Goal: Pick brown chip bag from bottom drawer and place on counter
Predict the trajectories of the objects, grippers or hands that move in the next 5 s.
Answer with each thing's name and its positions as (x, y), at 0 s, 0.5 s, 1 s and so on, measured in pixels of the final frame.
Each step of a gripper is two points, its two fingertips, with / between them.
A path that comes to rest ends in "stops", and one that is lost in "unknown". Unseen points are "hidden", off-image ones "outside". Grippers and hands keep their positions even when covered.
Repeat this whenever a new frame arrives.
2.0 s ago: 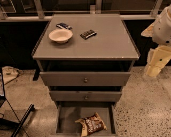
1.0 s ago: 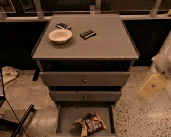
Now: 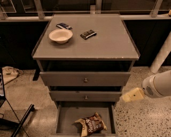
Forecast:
robot gripper: (121, 100)/(131, 90) (114, 104)/(121, 97) (106, 109)/(112, 104) (101, 108)/(107, 103) (101, 108)/(107, 103) (102, 109)/(108, 104) (103, 109)/(108, 105) (102, 109)/(108, 105) (102, 109)/(107, 106) (98, 111)/(103, 108) (97, 112)/(102, 108)

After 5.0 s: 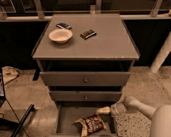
brown chip bag: (92, 125) (92, 125) (92, 125) (91, 125) (90, 124) (89, 124) (88, 124) (83, 122) (83, 122) (84, 122) (87, 123)
robot gripper: (97, 112)/(102, 108) (96, 114)/(100, 112) (92, 117)/(97, 116) (89, 119)/(94, 118) (86, 120)/(91, 121) (86, 122)/(90, 122) (86, 124)/(90, 123) (89, 123)/(90, 122) (90, 122)/(91, 122) (91, 122)/(92, 121) (94, 121)/(95, 121)

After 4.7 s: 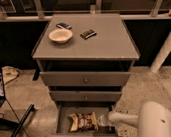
brown chip bag: (84, 122) (88, 124) (90, 125) (90, 125) (90, 125) (90, 125) (90, 124) (90, 123) (91, 122) (92, 120) (91, 114)
robot gripper: (91, 122)/(92, 121) (96, 121)/(97, 120) (98, 121)/(99, 120) (99, 121)/(100, 120) (99, 121)/(100, 120) (99, 121)/(100, 119) (101, 119)/(102, 117) (102, 117)/(103, 115) (103, 115)/(104, 112) (104, 111)/(105, 109) (105, 104)/(106, 101)

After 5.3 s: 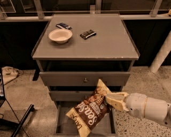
brown chip bag: (90, 109) (89, 106) (88, 103) (90, 90) (94, 79) (93, 71) (94, 55) (93, 46) (86, 42) (79, 37) (77, 35)
robot gripper: (106, 98)/(107, 96) (105, 95)/(106, 92) (104, 91)/(106, 88) (107, 78)/(109, 75) (111, 66)/(112, 63) (111, 57)/(113, 53) (113, 44)/(114, 41) (109, 34)/(111, 30) (99, 26)/(101, 22) (89, 18)/(91, 15) (86, 16)/(88, 12)

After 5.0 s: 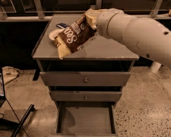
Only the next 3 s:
brown chip bag: (77, 35) (83, 34) (90, 34) (92, 34) (94, 37) (96, 43) (98, 48)
robot gripper: (86, 16)/(88, 12) (92, 14)/(94, 11) (98, 16)/(101, 12) (100, 16)/(102, 13) (97, 19)/(107, 11) (92, 23)/(115, 7) (87, 27)/(122, 3)

